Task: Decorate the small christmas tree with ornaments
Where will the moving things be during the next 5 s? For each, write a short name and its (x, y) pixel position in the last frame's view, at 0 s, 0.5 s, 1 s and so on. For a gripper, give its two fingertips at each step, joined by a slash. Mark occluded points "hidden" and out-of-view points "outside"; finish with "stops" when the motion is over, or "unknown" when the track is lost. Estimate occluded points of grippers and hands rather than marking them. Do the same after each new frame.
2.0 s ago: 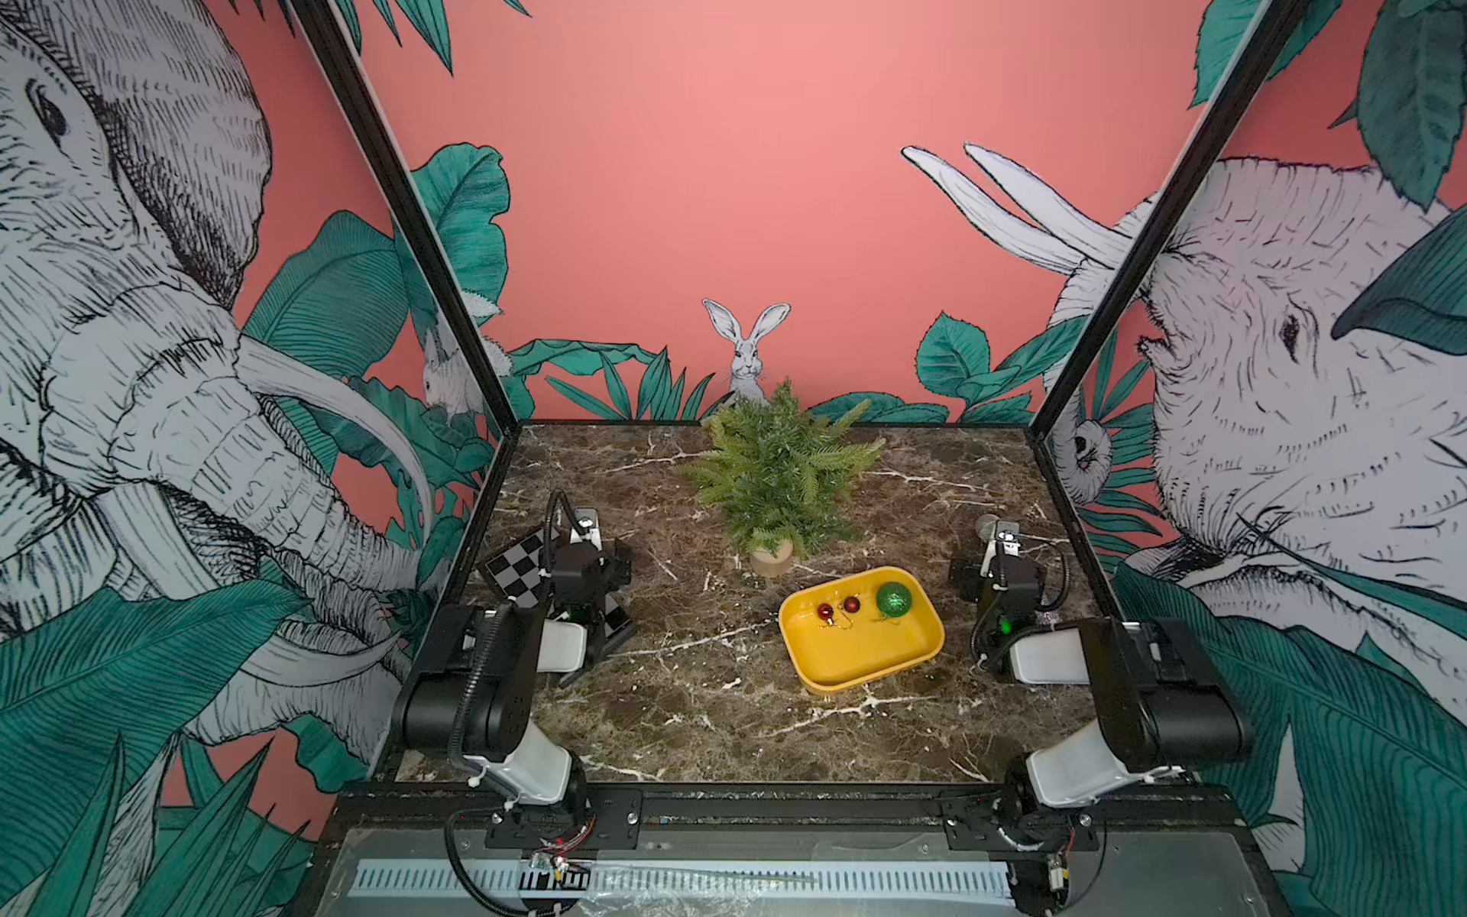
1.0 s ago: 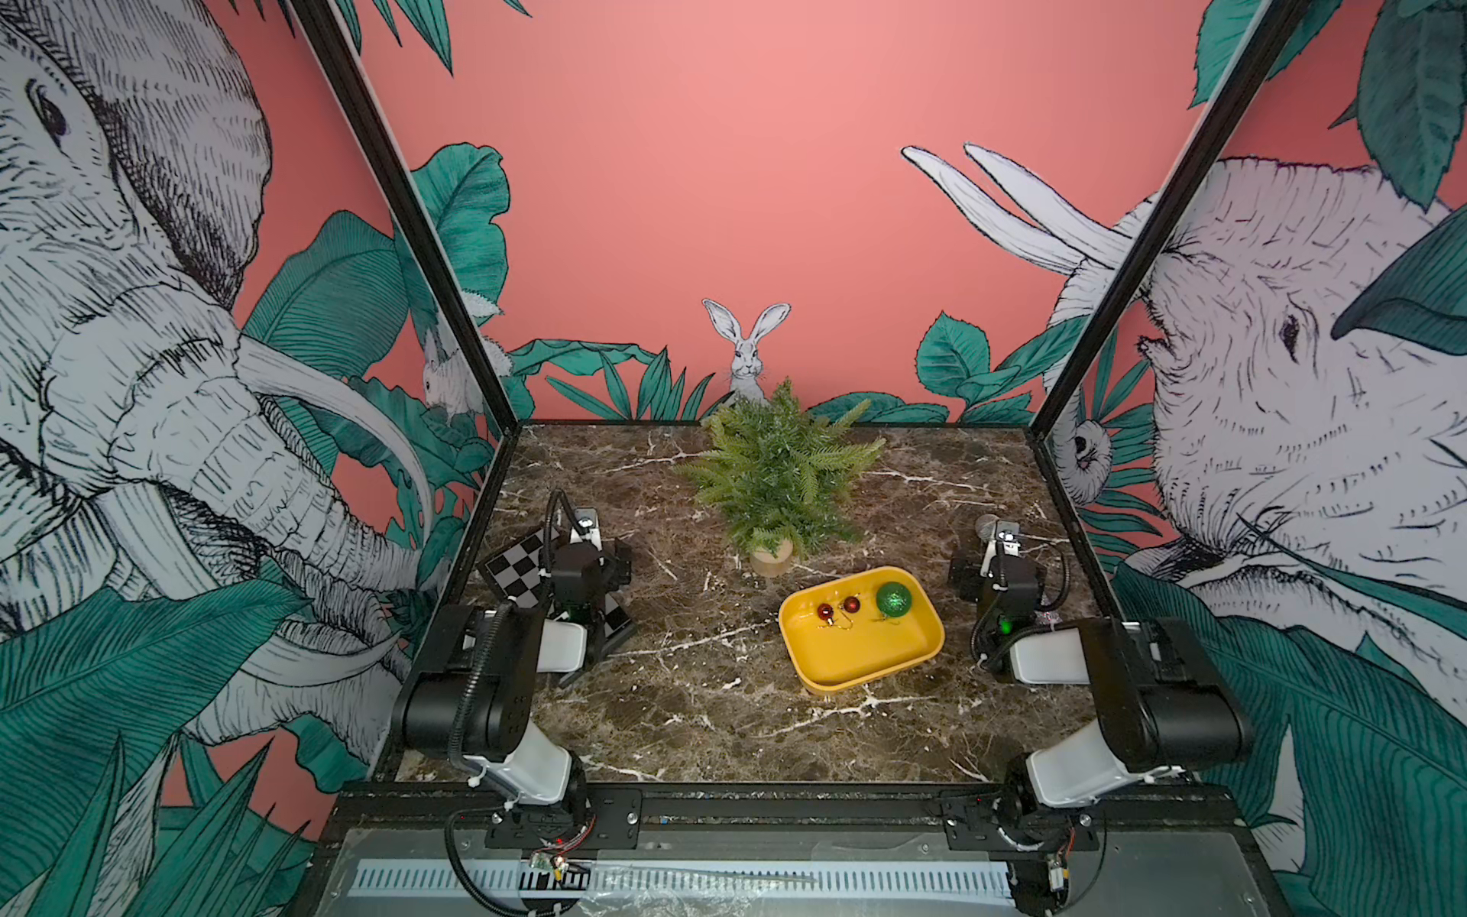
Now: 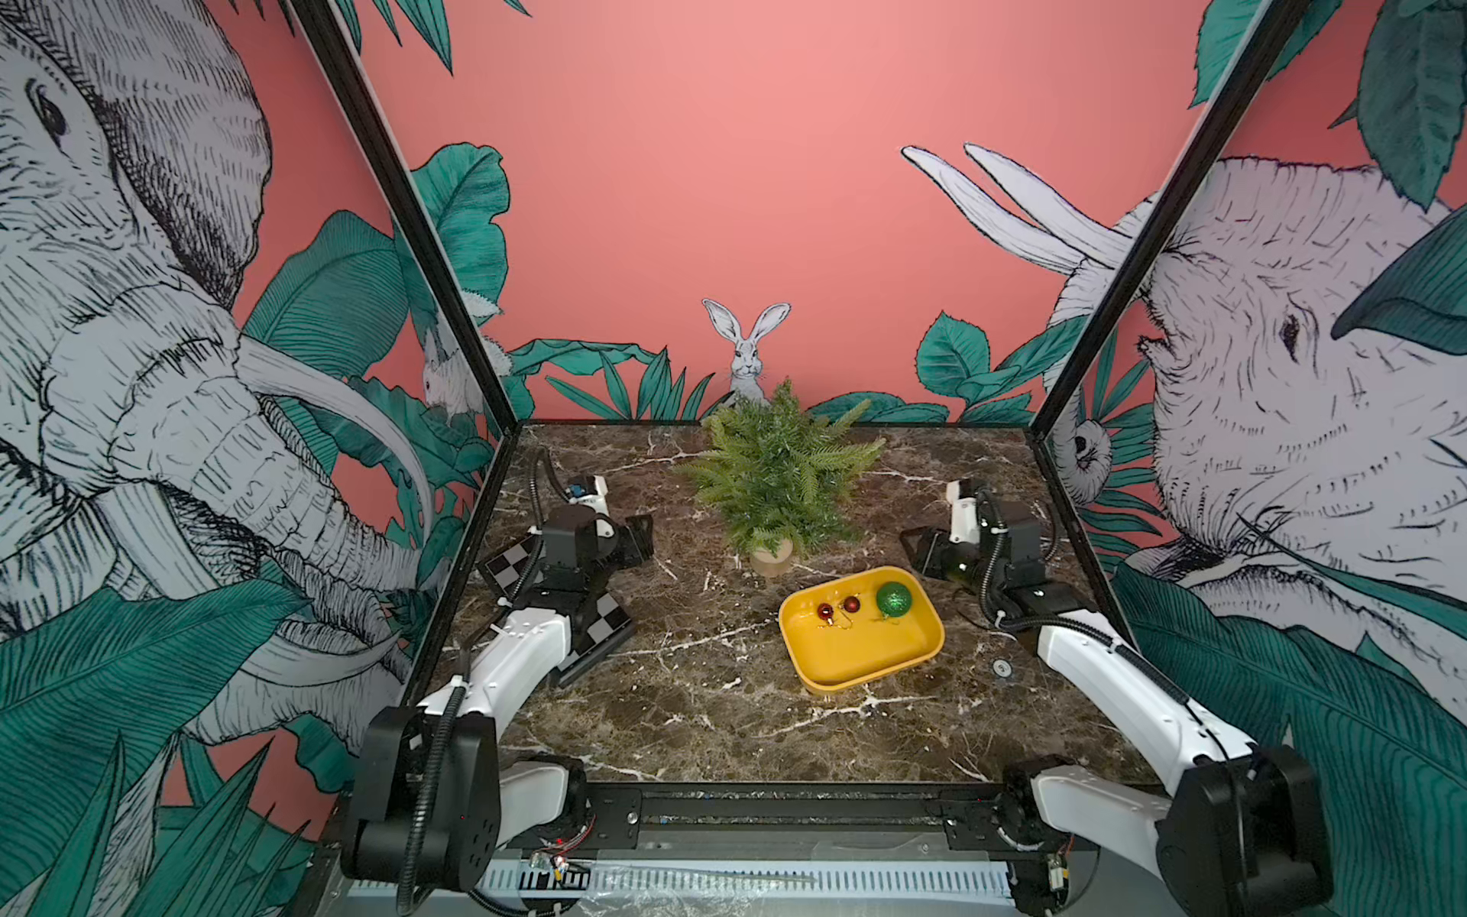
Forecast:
small red ball ornament: (850, 605) hidden hidden hidden hidden (869, 585) (871, 536) (841, 475) (832, 452) (829, 444) (824, 442)
robot's left gripper: (624, 528)/(653, 520) (664, 565)/(693, 558) (669, 572)/(697, 565) (670, 577)/(698, 569) (669, 572)/(697, 564) (674, 527)/(699, 526) (719, 483)/(742, 490) (746, 465)/(770, 471) (769, 452)/(787, 454) (782, 440)/(788, 440) (786, 439)/(786, 439)
robot's right gripper: (900, 535)/(915, 539) (851, 599)/(868, 603) (841, 605)/(860, 610) (840, 597)/(856, 601) (844, 588)/(856, 591) (857, 583)/(868, 580) (855, 531)/(865, 526) (826, 468)/(835, 460) (816, 447)/(825, 438) stops

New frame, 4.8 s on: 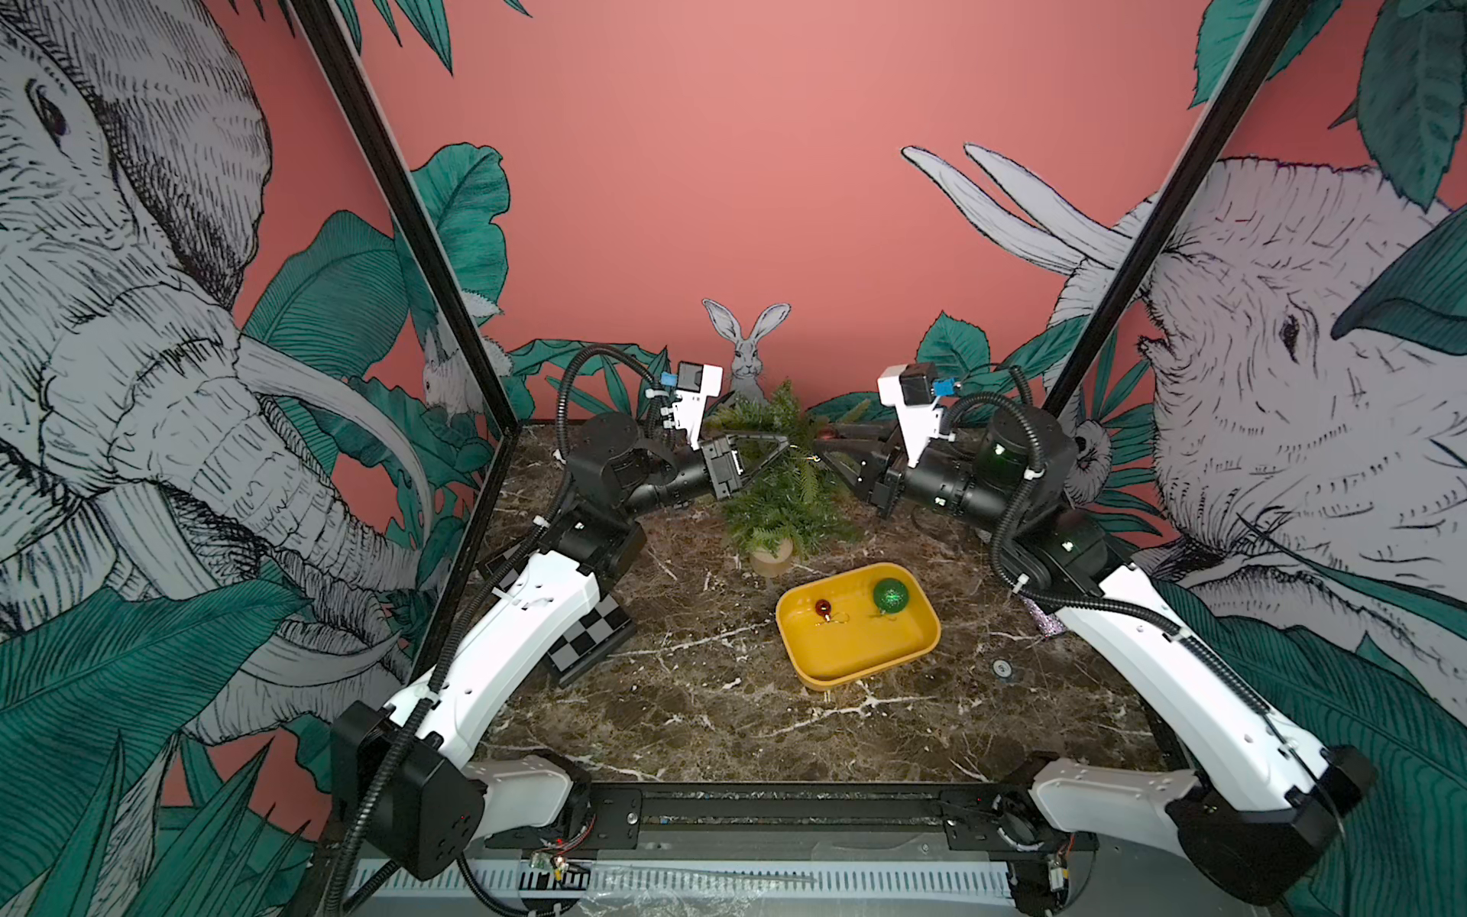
small red ball ornament: (828, 442) (818, 440) (813, 420) (810, 411) (811, 412) (809, 425) (783, 447) (761, 464) stops
robot's left gripper: (786, 440)/(786, 440) (780, 430)/(780, 430) (767, 413)/(767, 413) (766, 409)/(766, 409) (768, 412)/(768, 412) (764, 410)/(769, 410) (761, 405)/(768, 404) (754, 414)/(765, 414) (731, 463)/(749, 468) (721, 497)/(747, 505) (703, 575)/(728, 578)
robot's right gripper: (815, 446)/(823, 436) (803, 449)/(813, 438) (796, 424)/(807, 414) (793, 417)/(804, 408) (795, 416)/(807, 408) (802, 429)/(813, 420) (785, 448)/(798, 434) (782, 463)/(796, 447) (831, 515)/(846, 500) (841, 543)/(860, 528) (838, 590)/(856, 584)

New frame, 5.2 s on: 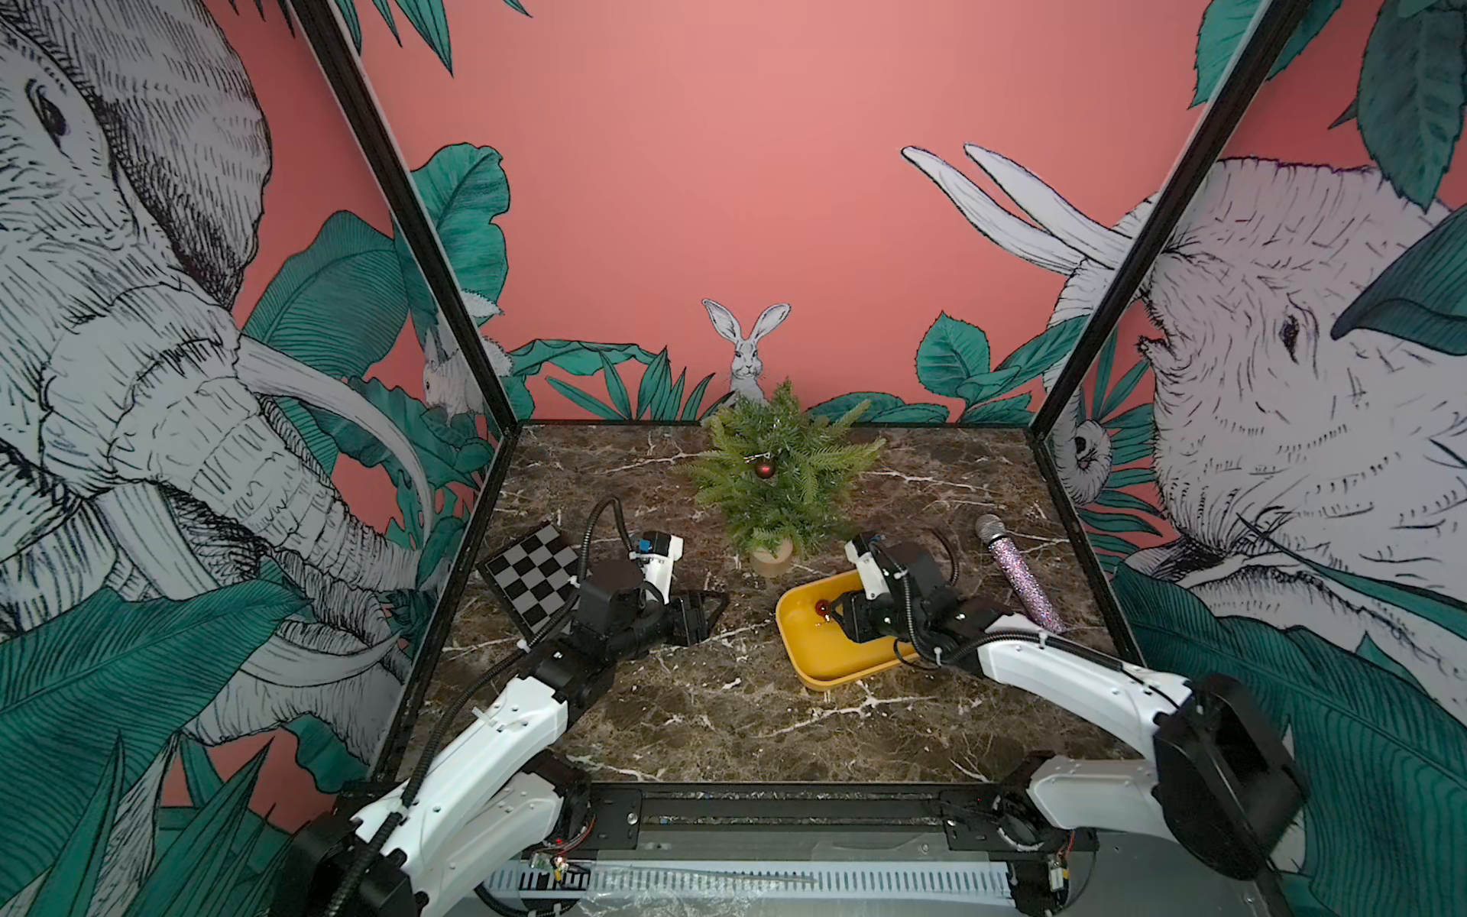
robot's left gripper: (704, 598)/(729, 599) (715, 604)/(740, 603) (717, 602)/(742, 601) (717, 604)/(742, 603) (728, 569)/(751, 571) (742, 535)/(763, 542) (710, 494)/(731, 500) (754, 487)/(769, 495) (813, 486)/(829, 496) (836, 485)/(843, 491) (846, 487)/(846, 487)
robot's right gripper: (828, 607)/(845, 604) (817, 606)/(835, 606) (811, 601)/(828, 600) (814, 602)/(825, 601) (828, 577)/(837, 575) (837, 539)/(846, 536) (827, 499)/(835, 494) (822, 480)/(829, 475) (848, 472)/(853, 467) (857, 468)/(862, 463) (864, 465)/(870, 461)

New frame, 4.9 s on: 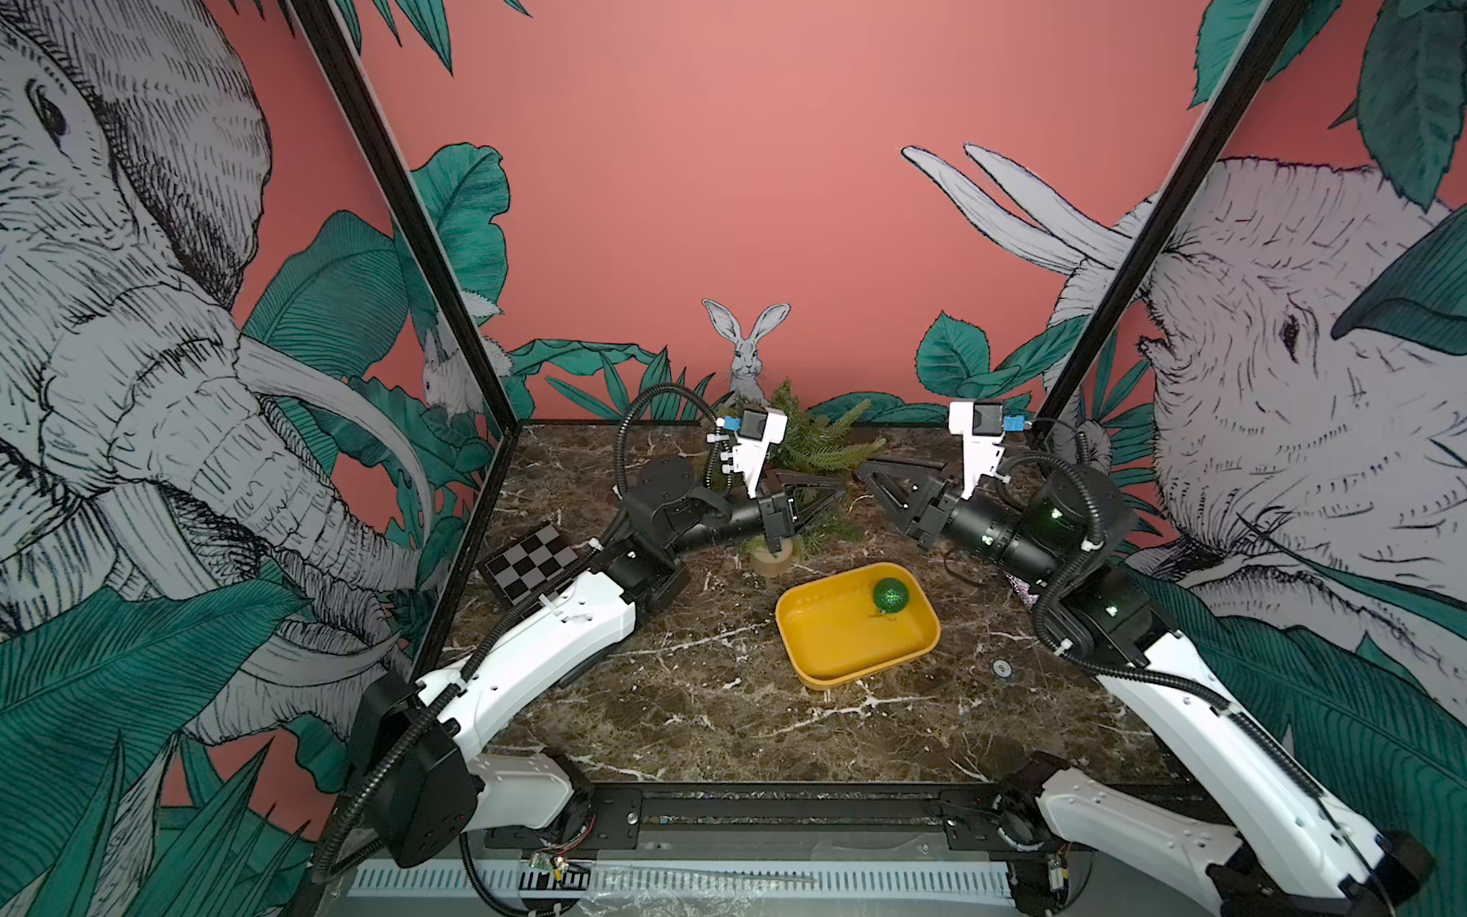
robot's left gripper: (845, 487)/(845, 487) (852, 465)/(852, 465) (868, 451)/(868, 451) (872, 436)/(872, 436) (862, 435)/(869, 439) stops
robot's right gripper: (862, 467)/(867, 463) (876, 464)/(882, 461) (896, 451)/(905, 448) (904, 436)/(913, 434) (902, 425)/(909, 422) (895, 413)/(902, 411) (900, 407)/(907, 406) (898, 413)/(904, 413) (894, 425)/(900, 425) (897, 442)/(902, 443) (893, 462)/(898, 465)

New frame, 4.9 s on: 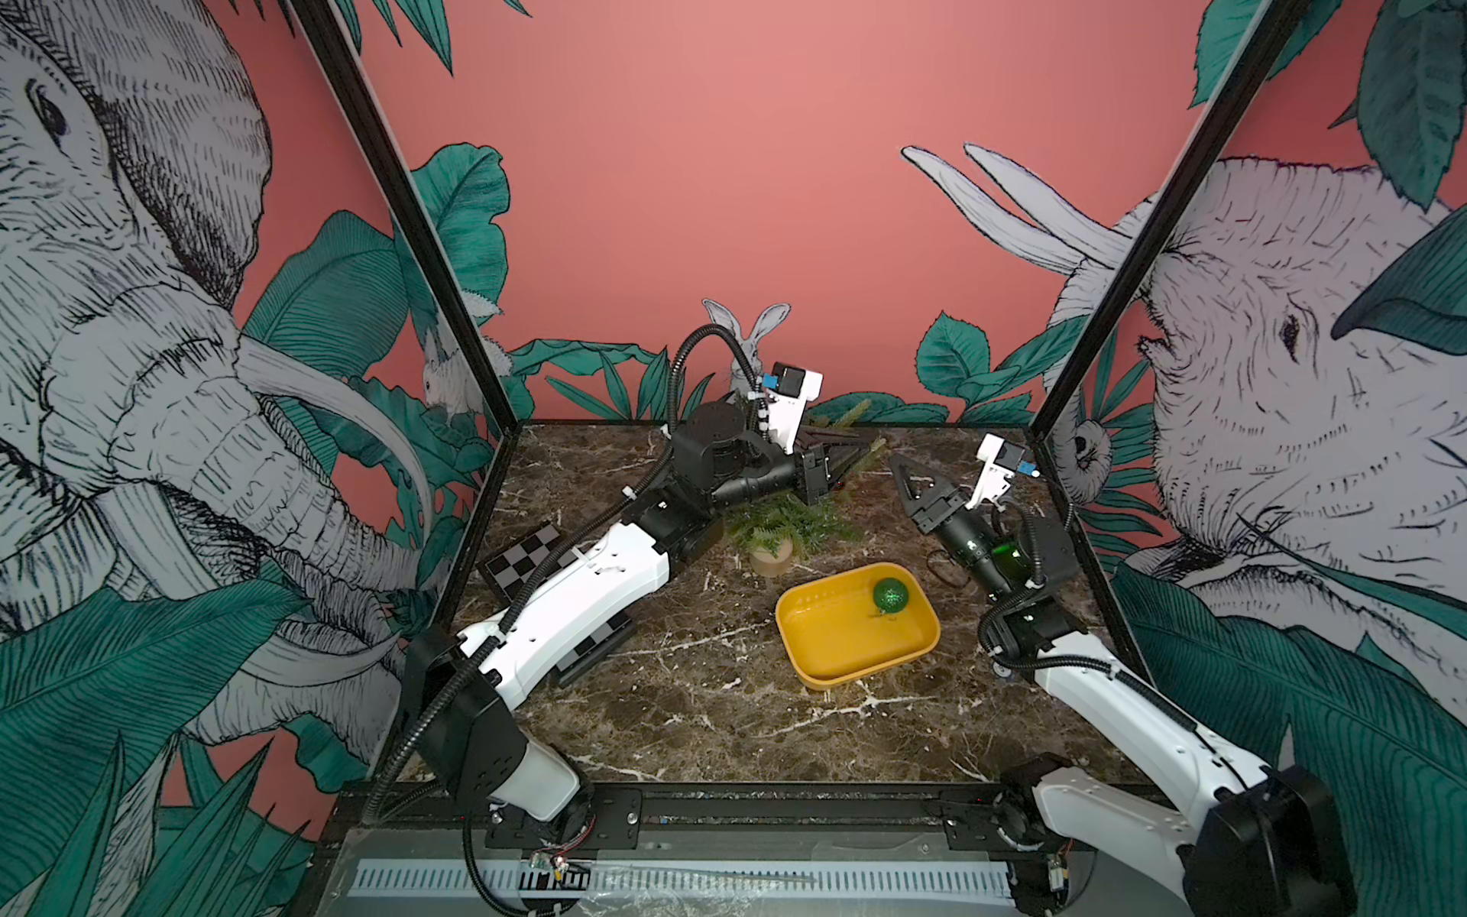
robot's left gripper: (859, 441)/(868, 445) (837, 452)/(851, 459) (763, 496)/(788, 510) (706, 552)/(739, 563) (722, 575)/(753, 583) (727, 572)/(758, 579) stops
robot's right gripper: (895, 458)/(899, 462) (903, 498)/(910, 502) (903, 559)/(923, 566) (895, 595)/(923, 603) (878, 590)/(908, 598) (867, 582)/(893, 588) (860, 584)/(887, 590) (858, 578)/(891, 585) (856, 588)/(888, 595) (852, 583)/(878, 590) (867, 570)/(891, 576)

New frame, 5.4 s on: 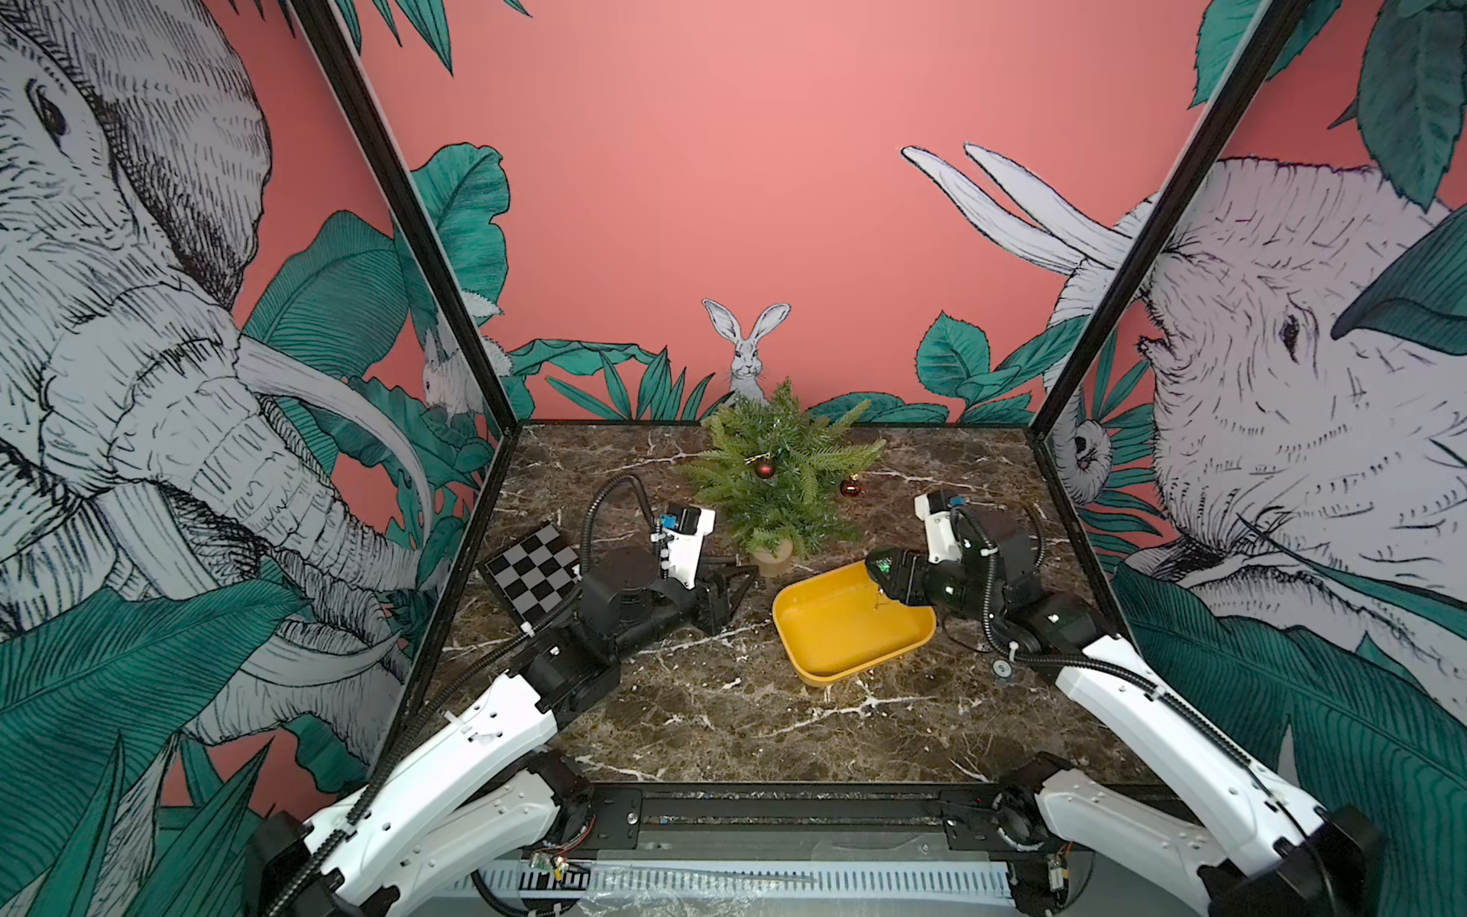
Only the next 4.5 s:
green glitter ball ornament: (883, 569) (873, 543) (861, 525) (851, 519) (847, 516) (842, 507) (834, 490) (829, 470) stops
robot's left gripper: (738, 561)/(757, 569) (779, 561)/(797, 574) (807, 552)/(831, 573) (826, 549)/(842, 566) (838, 557)/(838, 557) (809, 554)/(809, 554) (799, 545)/(799, 545) (808, 529)/(808, 529) (806, 517)/(806, 517) (806, 513)/(806, 513)
robot's right gripper: (868, 559)/(892, 561) (859, 535)/(880, 531) (843, 521)/(860, 514) (835, 519)/(850, 512) (835, 516)/(849, 509) (824, 508)/(841, 499) (816, 491)/(834, 481) (811, 469)/(830, 457) stops

